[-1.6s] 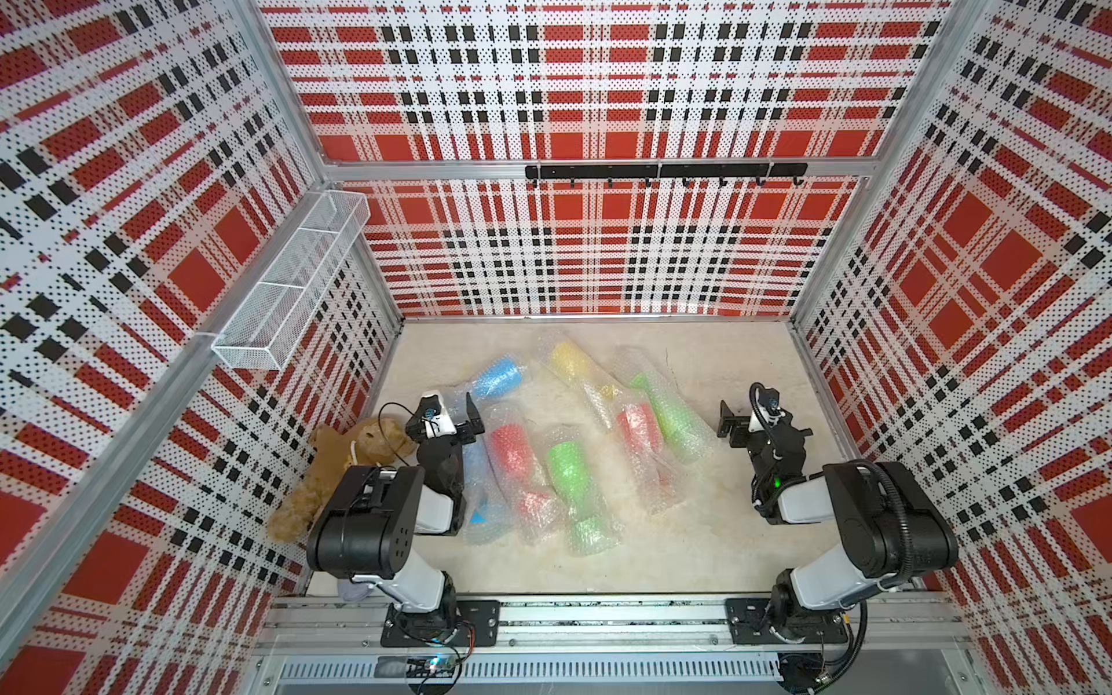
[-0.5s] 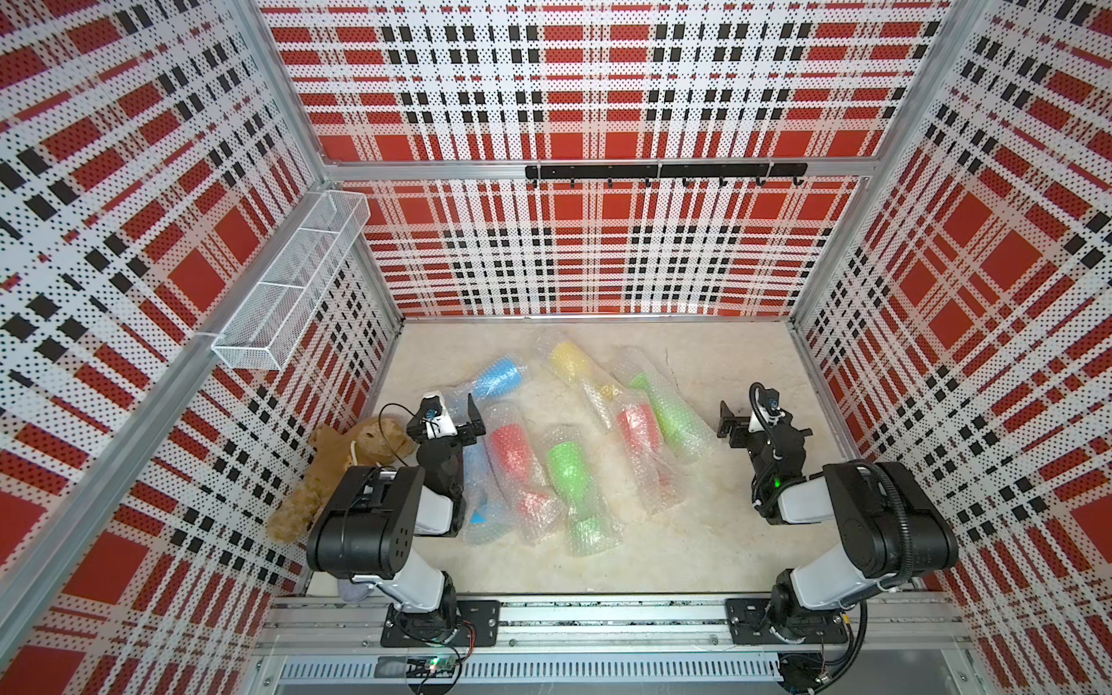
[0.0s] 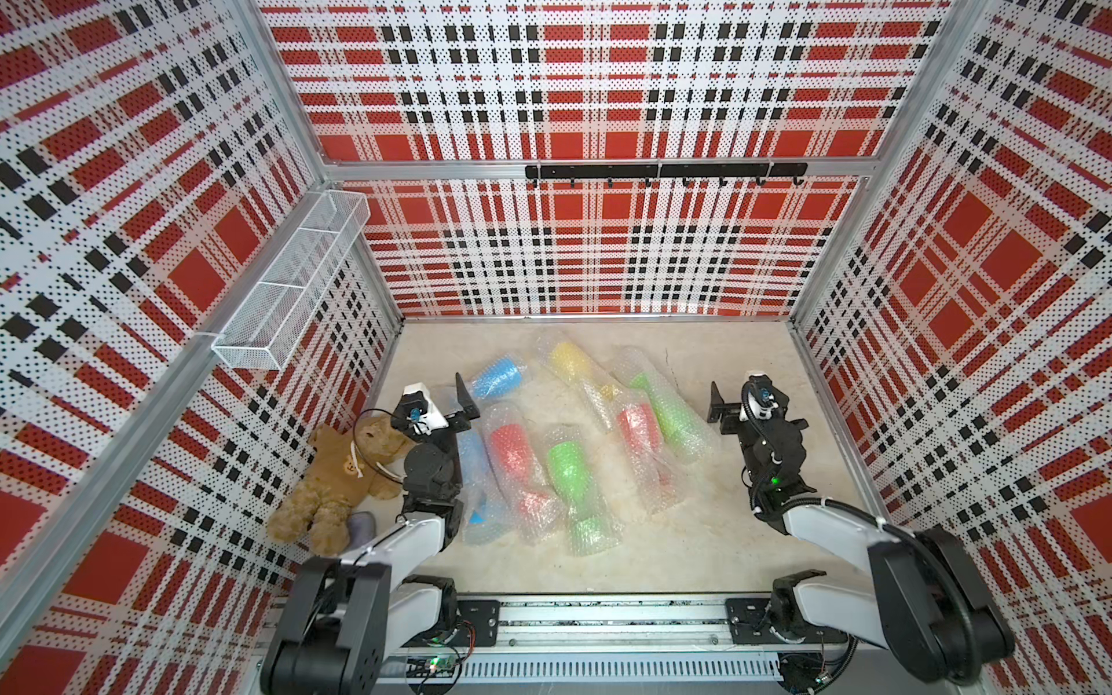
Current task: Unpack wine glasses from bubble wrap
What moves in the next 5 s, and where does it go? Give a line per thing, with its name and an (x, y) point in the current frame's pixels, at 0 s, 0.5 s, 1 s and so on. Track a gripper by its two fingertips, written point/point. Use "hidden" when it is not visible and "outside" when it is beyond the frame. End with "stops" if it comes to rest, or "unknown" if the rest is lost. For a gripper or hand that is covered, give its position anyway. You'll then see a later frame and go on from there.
clear bubble wrap sheet: (646, 450) (646, 452) (646, 453) (643, 459) (637, 467) stops
robot's left gripper: (410, 389)/(458, 376) (471, 368)/(519, 355) (516, 425)/(558, 417) (515, 428)/(557, 420) (540, 435)/(582, 430) (593, 457)/(633, 463) (554, 435)/(594, 431) (569, 448)/(609, 448) (612, 466)/(648, 476) (634, 479)/(672, 496) (628, 478)/(647, 485)
robot's right gripper: (714, 384)/(761, 381) (662, 354)/(712, 345) (629, 446)/(667, 430) (645, 465)/(664, 453) (641, 459)/(647, 455) (641, 484)/(650, 480) (630, 468)/(658, 456) (650, 466)/(653, 465) stops

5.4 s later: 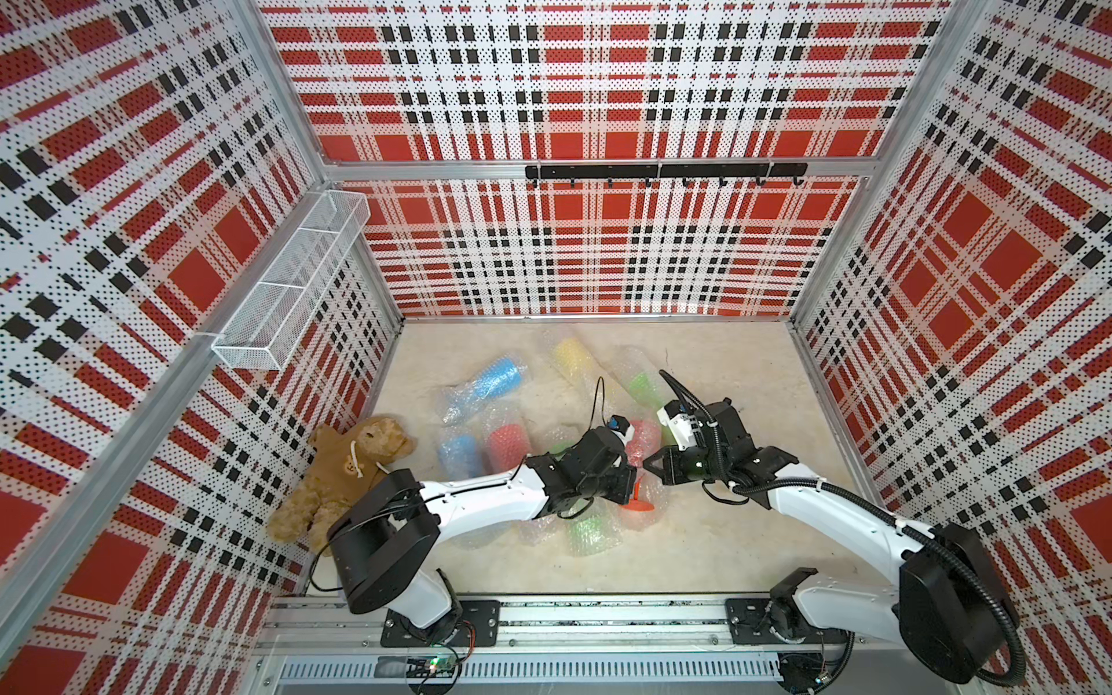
red wine glass: (641, 459) (630, 457) (619, 456) (619, 458) (631, 463) (637, 467) (640, 470) (642, 472) (646, 466) (646, 454) (653, 452)
clear bubble wrap sheet: (643, 471) (638, 466) (634, 460) (637, 468) (652, 483) (659, 489) stops
robot's left gripper: (631, 477)/(633, 477) (610, 476)/(611, 476) (587, 478)/(588, 478) (579, 486)/(596, 484) (564, 442)/(593, 440) (521, 412)/(554, 411) (512, 408)/(545, 406) (506, 406)/(536, 402) stops
robot's right gripper: (646, 464)/(647, 464) (657, 463)/(658, 463) (679, 464)/(680, 464) (690, 465)/(691, 465) (686, 436)/(715, 438) (622, 445)/(663, 439) (618, 454)/(656, 447) (618, 457)/(654, 451) (620, 449)/(650, 445) (622, 417)/(652, 411) (636, 418)/(663, 409)

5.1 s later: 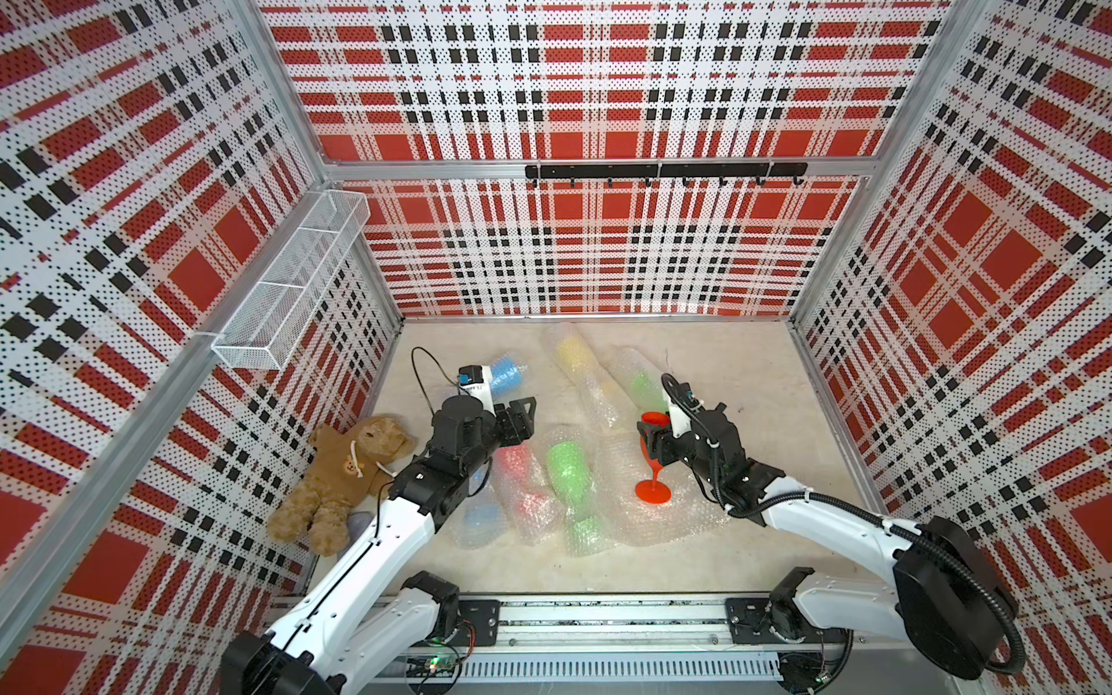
red wine glass: (655, 452) (676, 398) (705, 341) (700, 342) (694, 344) stops
robot's left gripper: (504, 406)/(533, 401) (505, 405)/(535, 400) (502, 403)/(532, 397) (504, 402)/(533, 396) (502, 400)/(532, 394) (497, 398)/(527, 391) (492, 397)/(523, 389) (474, 398)/(506, 388) stops
robot's right gripper: (638, 426)/(665, 417) (658, 371)/(687, 360) (693, 317)/(720, 316) (691, 317)/(715, 316) (680, 318)/(715, 316) (681, 308)/(723, 304) (663, 287)/(707, 276) (563, 342)/(596, 325) (560, 365)/(591, 350) (561, 372)/(593, 358) (565, 380)/(589, 371)

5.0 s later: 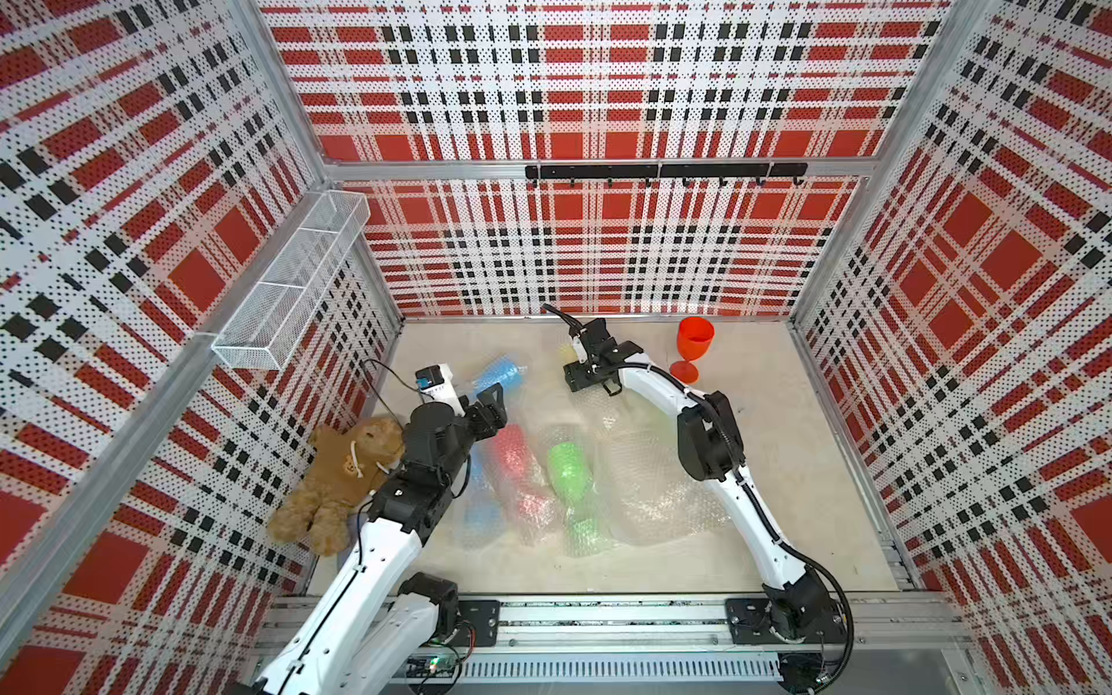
yellow wine glass: (587, 377) (598, 348) (632, 414) (627, 478) (639, 476) (645, 476) (653, 473) (653, 475) (639, 469) stops
clear bubble wrap sheet: (594, 382) (601, 353) (636, 425) (631, 492) (645, 488) (646, 488) (654, 488) (656, 488) (645, 485) stops
robot's left gripper: (466, 398)/(499, 386) (469, 398)/(501, 388) (477, 399)/(509, 390) (482, 400)/(513, 390) (484, 400)/(515, 391) (514, 409)/(545, 404) (532, 416)/(564, 414) (520, 414)/(552, 410) (572, 441)/(602, 441) (581, 449)/(610, 449) (590, 453)/(621, 455)
robot's right gripper: (565, 380)/(589, 371) (577, 348)/(604, 338) (612, 433)/(641, 431) (609, 472)/(640, 477) (628, 446)/(648, 441) (638, 477)/(650, 473) (641, 484)/(673, 473) (658, 484)/(672, 478) (646, 476)/(651, 474) (644, 485)/(657, 481) (650, 484)/(659, 480)

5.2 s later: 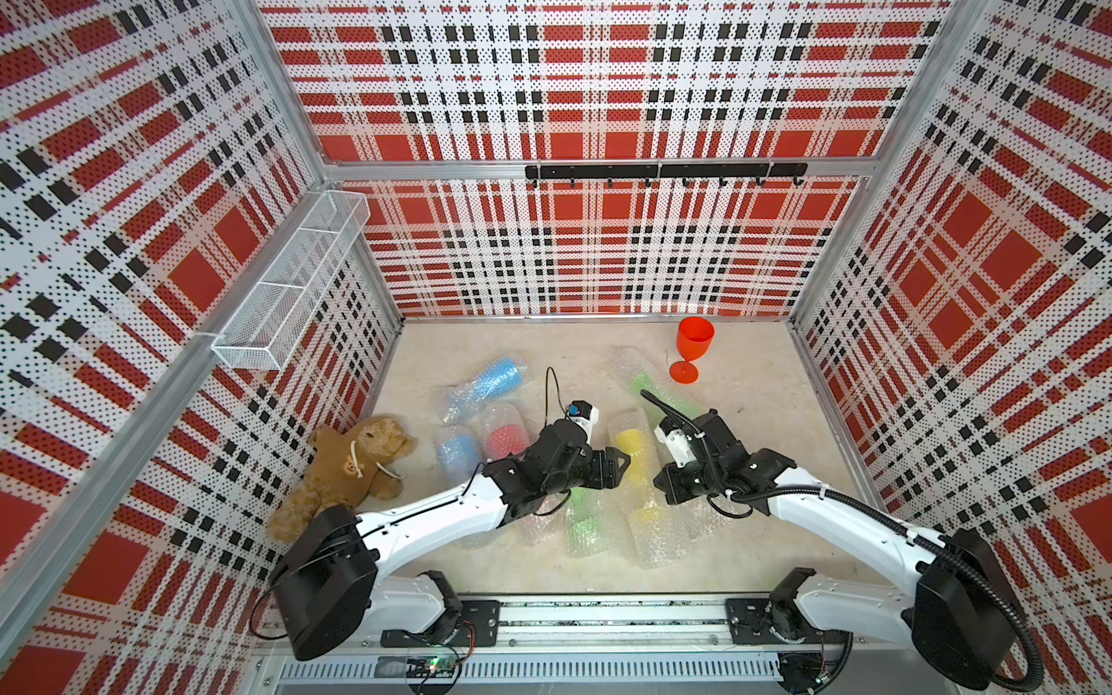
robot's left gripper: (600, 458)/(630, 461) (627, 476)/(653, 482) (627, 481)/(649, 486) (635, 487)/(641, 488) (643, 481)/(645, 481) (647, 478)/(648, 479) (626, 480)/(628, 480) (622, 480)/(624, 480) (614, 482)/(615, 482) (614, 483)/(632, 484) (580, 456)/(605, 456)
robot's right gripper: (656, 483)/(657, 482) (651, 477)/(652, 477) (653, 481)/(654, 481) (655, 480)/(656, 479) (648, 483)/(671, 478) (646, 478)/(667, 473) (667, 466)/(669, 465) (674, 466)/(675, 466) (695, 463)/(697, 463) (698, 463)/(699, 464) (703, 452)/(704, 452)

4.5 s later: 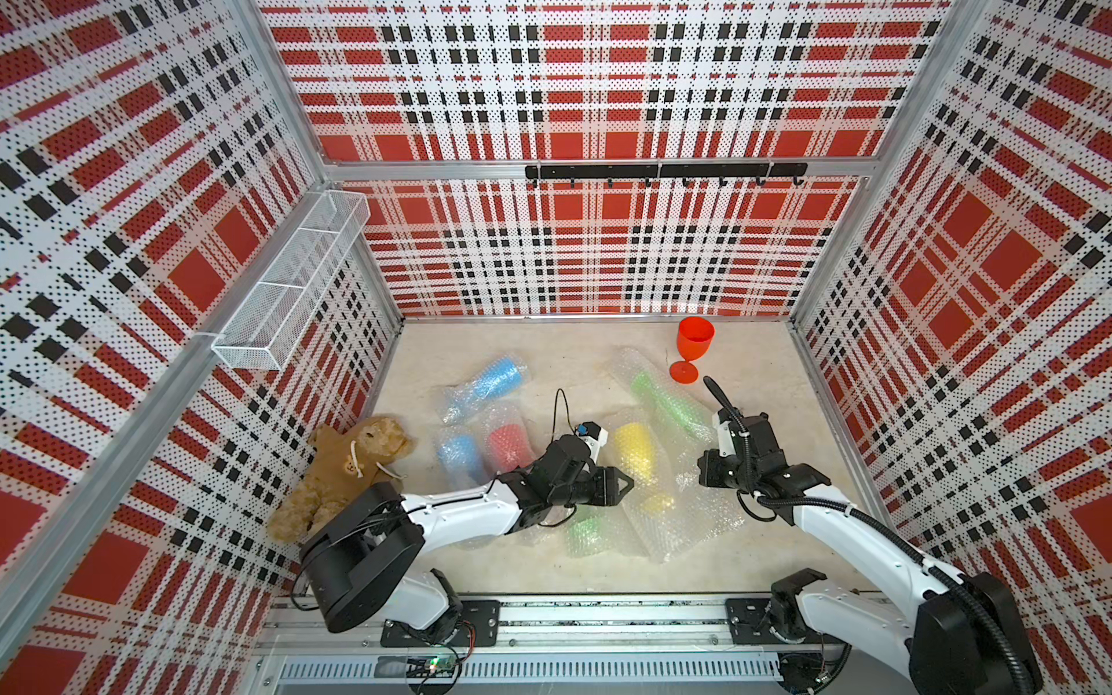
yellow wine glass: (643, 464) (643, 473) (642, 479) (640, 477) (638, 478) (638, 478) (633, 435) (622, 392) (599, 357) (580, 336) (573, 335)
clear bubble wrap sheet: (653, 485) (655, 492) (662, 500) (678, 504) stops
robot's left gripper: (614, 483)/(632, 484) (580, 456)/(605, 456) (620, 444)/(648, 450) (539, 408)/(567, 406) (507, 415)/(537, 414) stops
robot's right gripper: (698, 463)/(699, 464) (703, 452)/(704, 452) (705, 452)/(718, 455) (681, 411)/(717, 406) (616, 458)/(651, 440) (612, 479)/(644, 460) (609, 463)/(636, 447) (606, 358)/(633, 345) (579, 347)/(603, 333) (564, 326)/(589, 312) (559, 326)/(583, 312)

